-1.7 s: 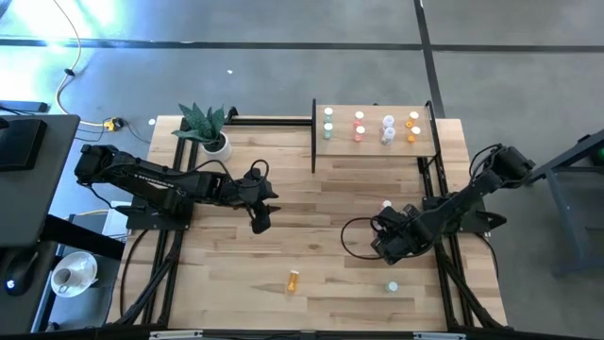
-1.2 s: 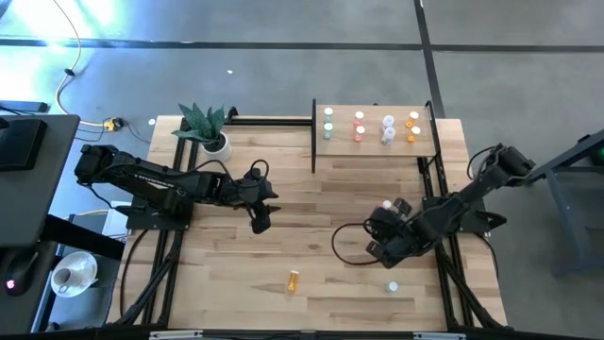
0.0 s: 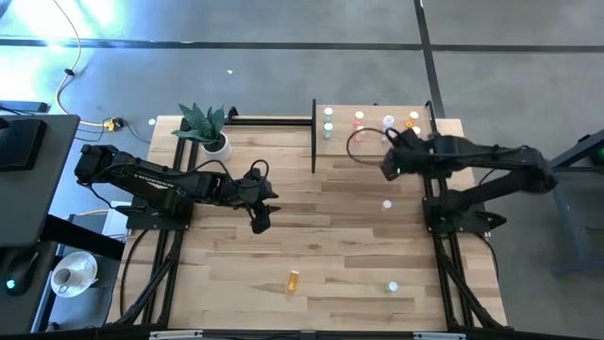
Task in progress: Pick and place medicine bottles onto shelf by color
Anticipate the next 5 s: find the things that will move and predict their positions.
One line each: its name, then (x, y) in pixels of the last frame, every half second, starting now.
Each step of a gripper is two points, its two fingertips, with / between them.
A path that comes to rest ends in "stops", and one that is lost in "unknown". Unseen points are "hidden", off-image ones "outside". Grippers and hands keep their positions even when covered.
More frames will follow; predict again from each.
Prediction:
robot's left gripper: (278, 198)/(280, 208) (278, 198)/(280, 208) (278, 198)/(280, 208) (278, 198)/(280, 208) (278, 198)/(280, 208) (278, 198)/(280, 208) (277, 200)/(280, 209) (280, 225)/(282, 236) (282, 237)/(282, 248) (279, 233)/(281, 245) (289, 256)/(293, 266)
robot's right gripper: (398, 153)/(406, 148) (389, 148)/(395, 145) (389, 146)/(396, 142) (387, 145)/(394, 141) (387, 145)/(394, 141) (385, 145)/(395, 140) (385, 144)/(395, 138) (381, 160)/(390, 153) stops

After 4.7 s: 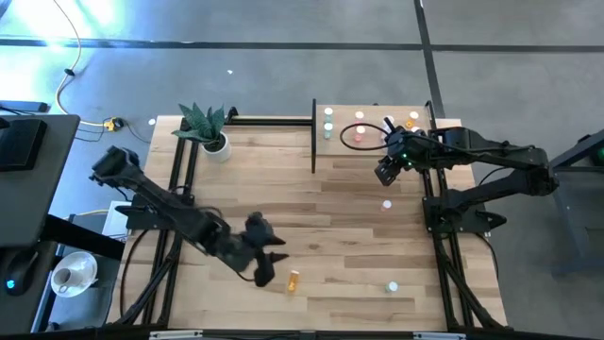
orange medicine bottle: (293, 281) hidden hidden hidden (293, 281) hidden hidden hidden hidden (343, 261) (340, 246)
robot's left gripper: (285, 242)/(288, 254) (298, 272)/(299, 283) (313, 278)/(312, 290) (304, 263)/(307, 276) (295, 271)/(299, 283) (293, 273)/(298, 283) (285, 275)/(290, 285) (285, 274)/(287, 281) (302, 264)/(302, 269) (339, 257)/(339, 263) (348, 244)/(347, 250)
robot's right gripper: (380, 162)/(389, 154) (380, 161)/(390, 153) (381, 161)/(390, 153) (381, 161)/(390, 153) (382, 161)/(391, 153) (382, 161)/(391, 153) (382, 161)/(391, 153) (381, 166)/(389, 157) (373, 183)/(379, 171) (369, 203)/(374, 189) (372, 202)/(378, 189)

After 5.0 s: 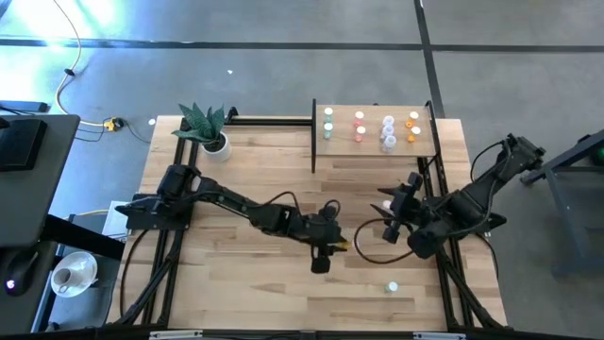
orange medicine bottle: (340, 246) (337, 236) (327, 230) (323, 227) (325, 231) (327, 233) (327, 232) (327, 233) (330, 225) (352, 193) (391, 148)
robot's left gripper: (348, 244)/(347, 250) (338, 238)/(338, 243) (324, 224)/(324, 230) (325, 230)/(324, 235) (326, 234)/(325, 239) (328, 230)/(326, 236) (328, 229)/(326, 235) (328, 227)/(326, 237) (324, 216)/(322, 234) (314, 212)/(312, 229) (314, 213)/(311, 230)
robot's right gripper: (372, 202)/(378, 189) (364, 212)/(370, 198) (355, 220)/(360, 207) (339, 240)/(340, 226) (328, 244)/(327, 229) (326, 241)/(325, 227) (326, 238)/(325, 230) (326, 238)/(325, 230) (329, 234)/(329, 226) (346, 198)/(348, 190) (381, 154)/(386, 148)

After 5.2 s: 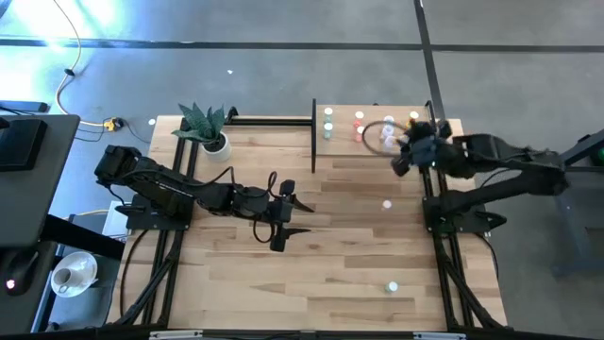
orange medicine bottle: (409, 127) (415, 131) hidden hidden hidden hidden hidden hidden hidden (416, 144) (416, 144)
robot's right gripper: (395, 142)/(401, 137) (414, 137)/(421, 134) (417, 143)/(423, 141) (414, 144)/(420, 142) (412, 143)/(418, 141) (411, 143)/(420, 140) (413, 141)/(421, 138) (414, 141)/(422, 139) (410, 148)/(418, 145) (405, 175)/(410, 171) (393, 192)/(397, 187)

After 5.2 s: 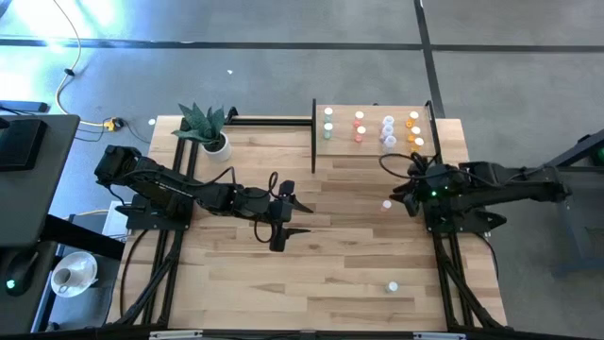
green medicine bottle: (391, 287) (391, 287) (391, 287) (391, 287) (391, 287) (391, 287) (391, 287) (391, 287) (391, 287) (382, 277) (360, 252)
robot's right gripper: (390, 196)/(393, 192) (380, 219)/(380, 212) (382, 256)/(379, 247) (387, 277)/(381, 267) (391, 276)/(385, 266) (396, 285)/(388, 271) (395, 295)/(388, 281) (393, 295)/(388, 281) (394, 294)/(389, 281) (393, 291)/(391, 285) (375, 286)/(372, 279)

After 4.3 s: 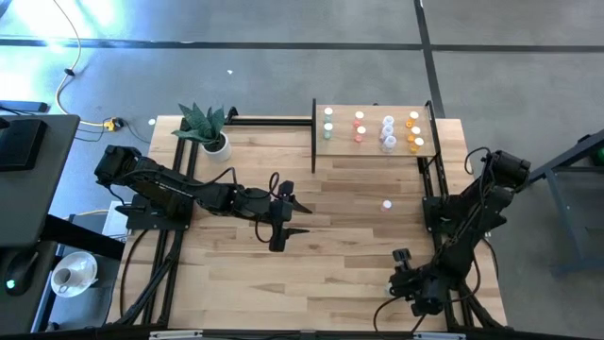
green medicine bottle: (391, 287) (369, 262) (347, 236) (333, 208) (332, 177) (330, 145) (329, 139) stops
robot's left gripper: (312, 214)/(310, 231) (312, 214)/(310, 231) (307, 201)/(308, 217) stops
robot's right gripper: (393, 292)/(390, 283) (388, 294)/(386, 287) (354, 262)/(353, 255) (329, 199)/(330, 192) (330, 144)/(333, 138) (330, 143)/(333, 138) (331, 142)/(334, 138) (329, 143)/(332, 139) (329, 143)/(333, 137) stops

